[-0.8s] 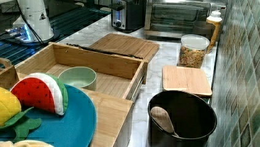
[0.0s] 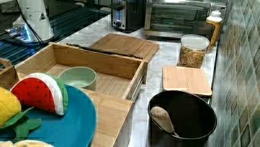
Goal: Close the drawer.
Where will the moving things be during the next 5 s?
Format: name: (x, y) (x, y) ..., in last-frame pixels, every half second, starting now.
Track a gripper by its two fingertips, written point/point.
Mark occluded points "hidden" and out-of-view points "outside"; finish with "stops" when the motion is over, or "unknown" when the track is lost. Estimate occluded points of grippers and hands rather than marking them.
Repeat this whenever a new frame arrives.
wooden drawer with black handle: (84, 76) (84, 76) (84, 76) (84, 76) (84, 76) (80, 79) (73, 86) (66, 93) (54, 105) (45, 115) (45, 115)
light green bowl: (78, 80) (78, 80) (78, 80) (78, 80) (78, 80) (73, 84) (66, 91) (61, 97) hidden hidden hidden
black robot gripper: outside outside (122, 39)/(123, 38) (119, 45)/(120, 43) (113, 54)/(115, 52) (107, 61)/(109, 59) (102, 67)/(103, 65) (95, 73)/(97, 71) (86, 83)/(88, 81) (79, 91)/(81, 89) (79, 91)/(81, 89)

